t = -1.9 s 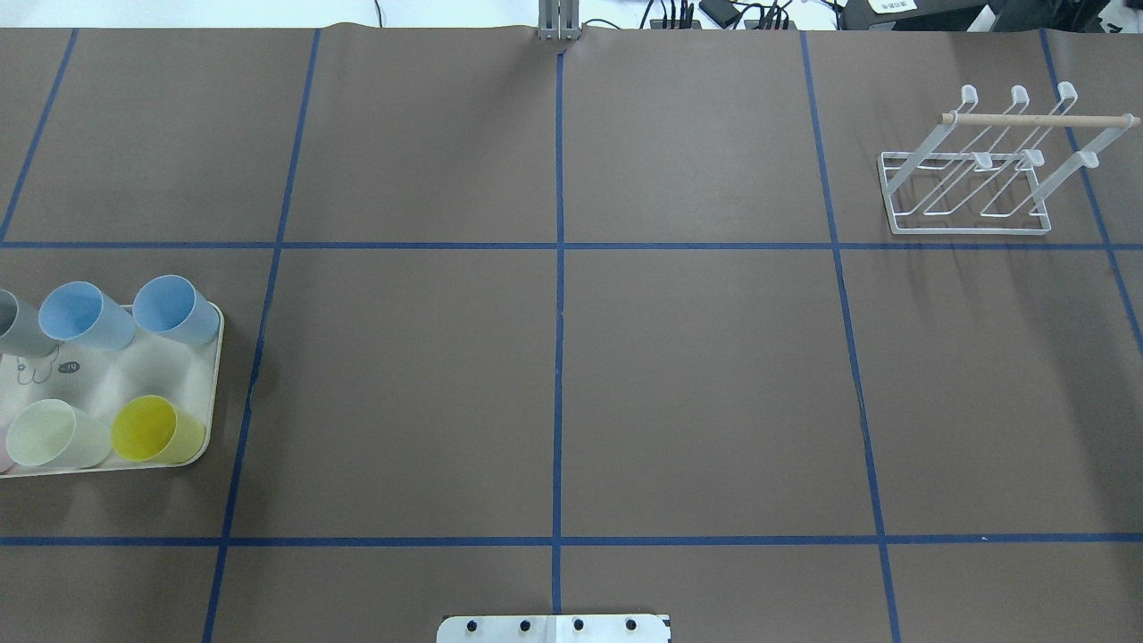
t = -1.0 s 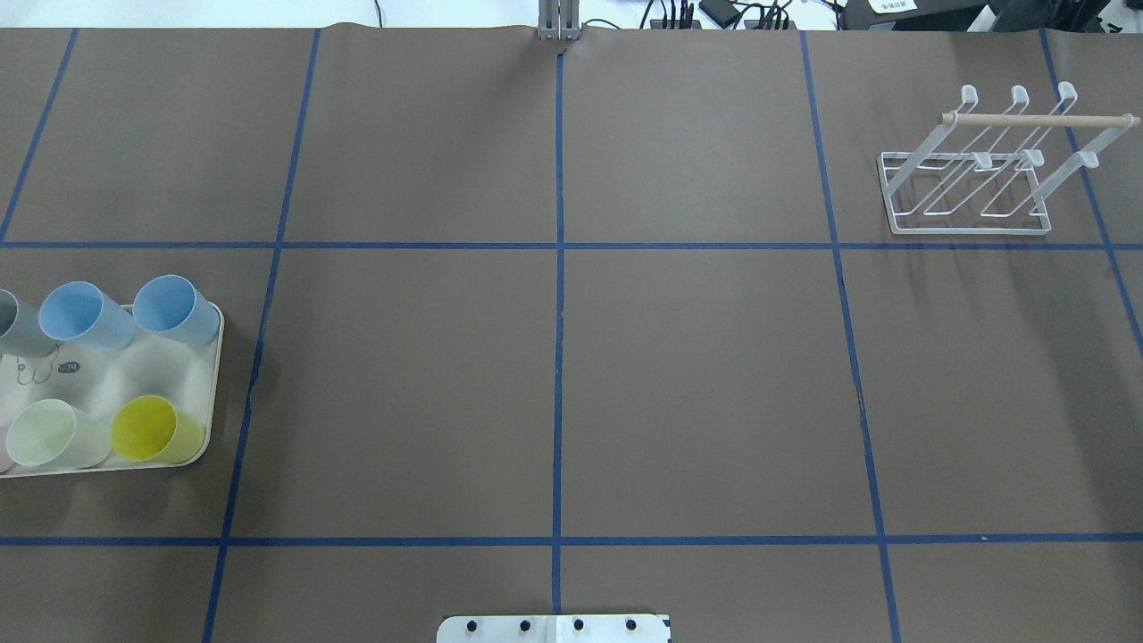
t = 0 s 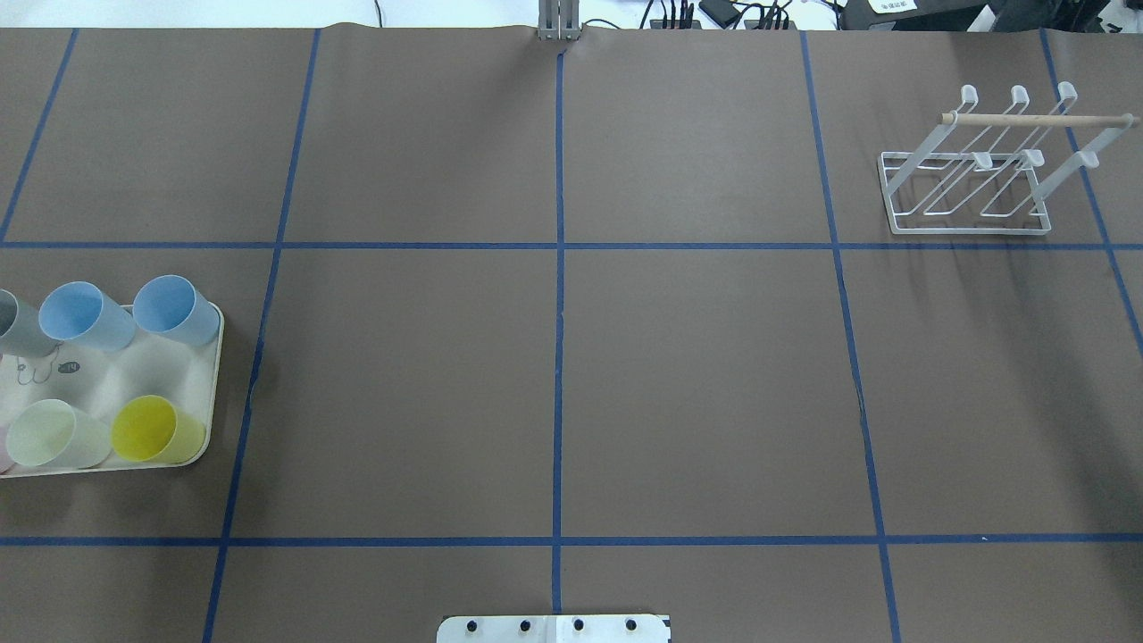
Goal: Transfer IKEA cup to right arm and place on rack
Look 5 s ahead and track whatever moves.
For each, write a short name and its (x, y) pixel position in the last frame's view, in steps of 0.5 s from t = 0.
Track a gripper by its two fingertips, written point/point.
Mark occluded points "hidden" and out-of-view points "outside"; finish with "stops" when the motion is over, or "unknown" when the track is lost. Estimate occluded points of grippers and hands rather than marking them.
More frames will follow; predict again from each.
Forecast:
grey cup: (16, 323) (16, 323) (16, 323) (16, 323) (16, 323) (16, 323) (18, 321) (12, 295) (4, 246) (69, 201) (168, 166)
robot's left gripper: outside outside outside outside outside outside outside outside outside outside (116, 150)/(117, 150)
robot's right gripper: outside outside (1036, 224)/(1097, 202) (979, 240)/(1041, 220) (975, 243)/(1037, 222) (976, 243)/(1038, 223) (977, 243)/(1039, 222) (972, 240)/(1034, 219) (941, 220)/(1000, 195) (839, 206)/(887, 168) (712, 220)/(761, 171)

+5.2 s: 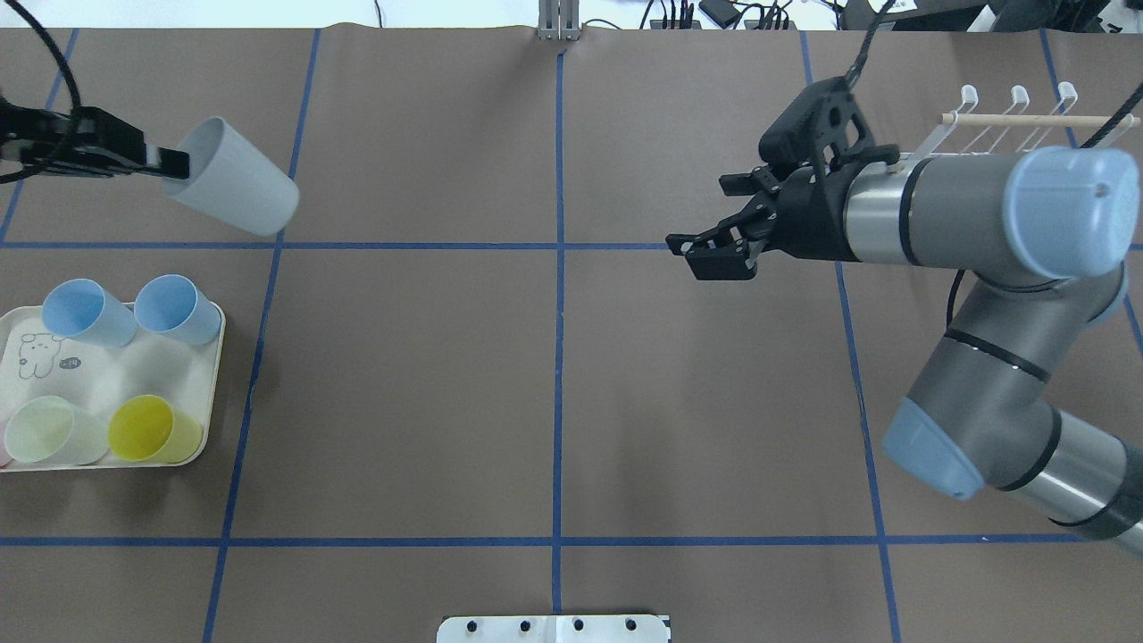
grey cup: (234, 177) (415, 230) (482, 252) (491, 254) (519, 268) (525, 279) (528, 279) (527, 279) (536, 275) (547, 271) (599, 228)
robot's left gripper: (191, 167)/(193, 167) (381, 222)/(383, 222) (437, 246)/(439, 245) (448, 243)/(449, 242) (477, 261)/(478, 260) (486, 274)/(487, 274) (489, 274)/(491, 273) (489, 274)/(490, 274) (487, 274)/(493, 272) (445, 255)/(487, 241) (319, 215)/(373, 212)
robot's right gripper: (668, 243)/(715, 189) (567, 284)/(608, 220) (532, 322)/(566, 250) (521, 341)/(553, 268) (518, 342)/(551, 268) (517, 338)/(551, 265) (520, 336)/(553, 262) (522, 336)/(554, 264) (522, 326)/(546, 275) (528, 325)/(552, 274) (591, 275)/(617, 230)

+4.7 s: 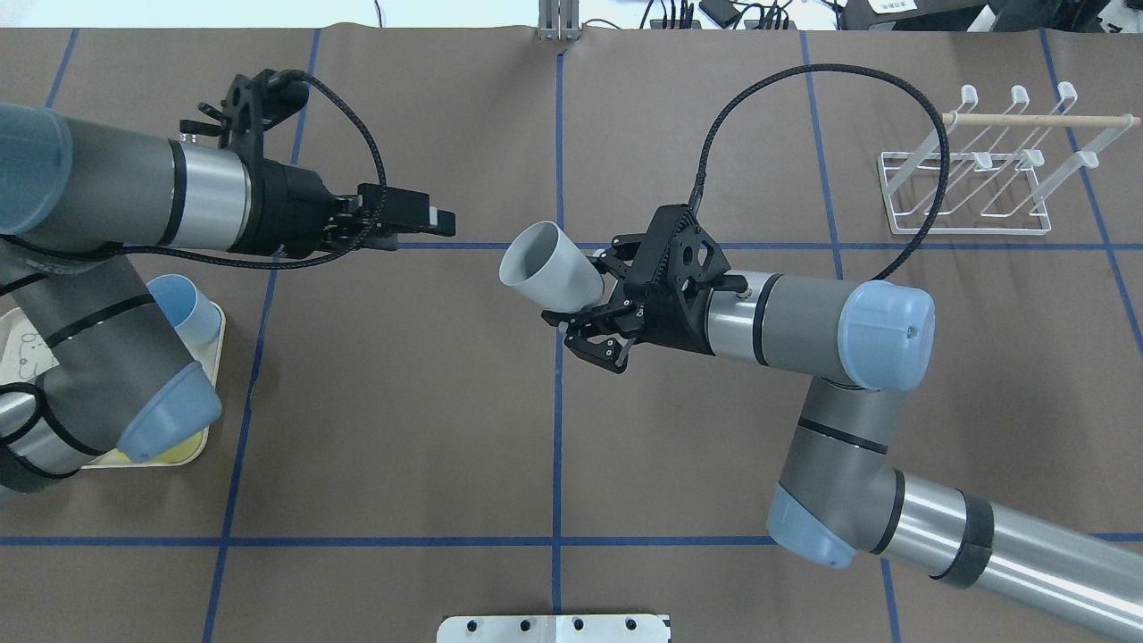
grey cup: (552, 270) (641, 192) (790, 93) hidden hidden (1079, 54) (1068, 65) (1050, 82) (1036, 93) (1025, 101) (1015, 107)
robot's left gripper: (397, 237)/(448, 225) (233, 202)/(290, 212) (63, 182)/(120, 217) (0, 182)/(56, 224) stops
robot's right gripper: (549, 312)/(573, 263) (638, 235)/(666, 192) (807, 137)/(831, 83) (1026, 59)/outside (1141, 38)/outside outside/(1126, 4) (1118, 67)/(1099, 20) (1103, 80)/(1081, 36) (1097, 89)/(1074, 47) (1086, 94)/(1061, 52) (1078, 95)/(1052, 54)

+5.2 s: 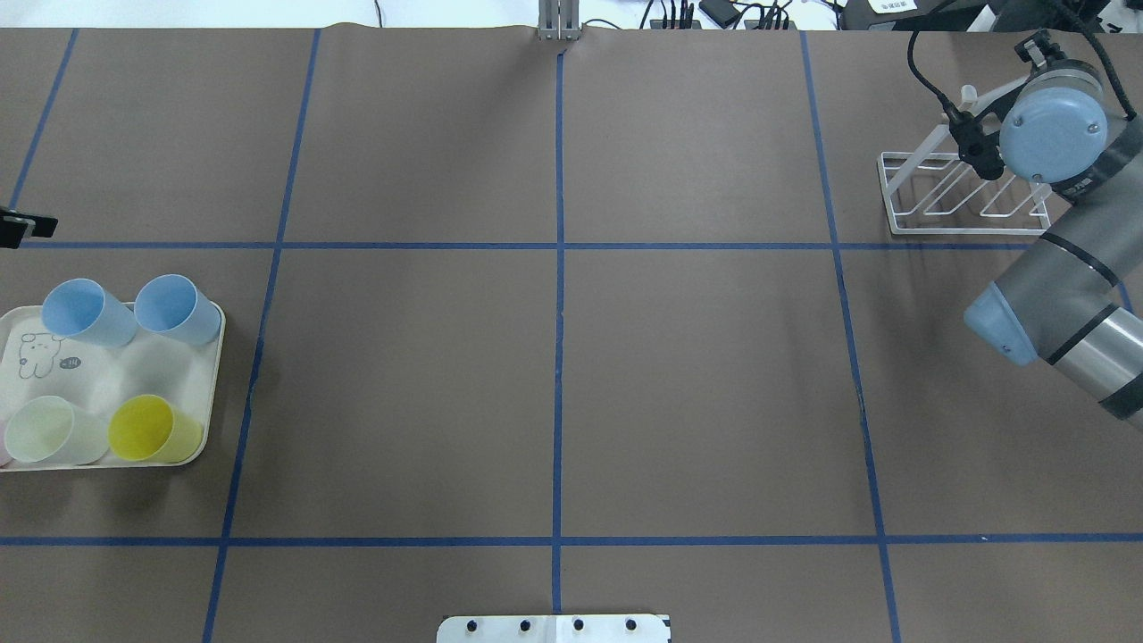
light blue cup: (88, 313) (88, 313) (88, 313) (88, 313) (88, 313) (88, 313) (88, 313) (88, 313) (70, 290) (56, 246) (145, 212)
robot's left gripper: outside/(52, 227) outside/(52, 227) outside/(52, 227) outside/(44, 241) outside/(44, 266) (31, 272)/(83, 304) (43, 284)/(79, 308) (64, 293)/(67, 296) (42, 270)/(43, 271) (11, 222)/(12, 223) (110, 194)/(111, 194)
robot's right gripper: (1076, 96)/(1048, 53) (1064, 89)/(1028, 31) (986, 103)/(981, 29) (866, 143)/(908, 71) (750, 204)/(803, 146) (726, 226)/(778, 169) (722, 231)/(774, 174) (720, 234)/(771, 177) (715, 242)/(765, 185) (670, 266)/(713, 207) (623, 302)/(659, 240)

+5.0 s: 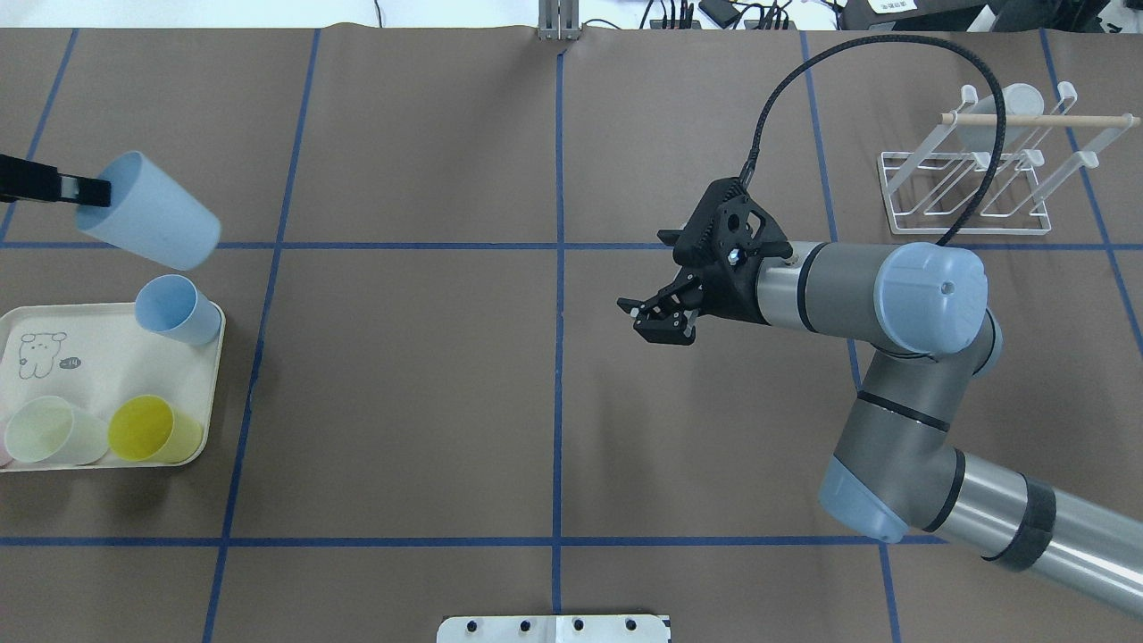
light blue cup: (148, 211) (392, 257) (519, 293) (534, 302) (545, 300) (548, 305) (550, 311) stops
robot's left gripper: (119, 195)/(120, 196) (366, 247)/(367, 246) (479, 284)/(481, 284) (496, 295)/(498, 294) (505, 292)/(506, 292) (511, 297)/(513, 296) (513, 303)/(514, 303) stops
robot's right gripper: (621, 304)/(657, 242) (580, 344)/(613, 277) (554, 360)/(587, 290) (548, 369)/(580, 296) (547, 375)/(578, 301) (546, 373)/(577, 300) (545, 369)/(577, 298) (545, 367)/(576, 298) (546, 365)/(576, 297) (545, 357)/(570, 302) (547, 354)/(571, 302)

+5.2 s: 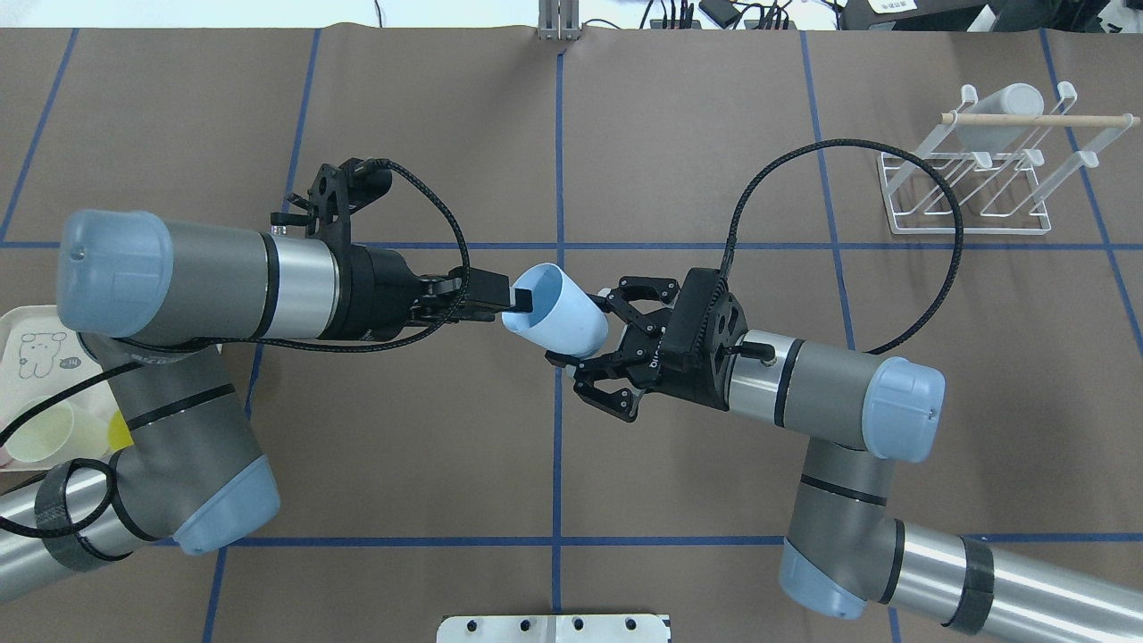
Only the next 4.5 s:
light blue cup: (555, 313) (584, 272) (648, 202) (798, 124) (937, 64) (1045, 55) (1120, 52) (1100, 64) (1084, 76) (1073, 87)
robot's left gripper: (500, 309)/(528, 302) (419, 269)/(475, 262) (260, 208)/(325, 225) (78, 158)/(147, 199) (13, 137)/(83, 186) stops
robot's right gripper: (549, 353)/(573, 301) (577, 313)/(602, 265) (650, 240)/(676, 193) (792, 156)/(812, 99) (1003, 72)/(1001, 9) outside outside outside outside/(1129, 21) (1141, 75)/(1116, 33)

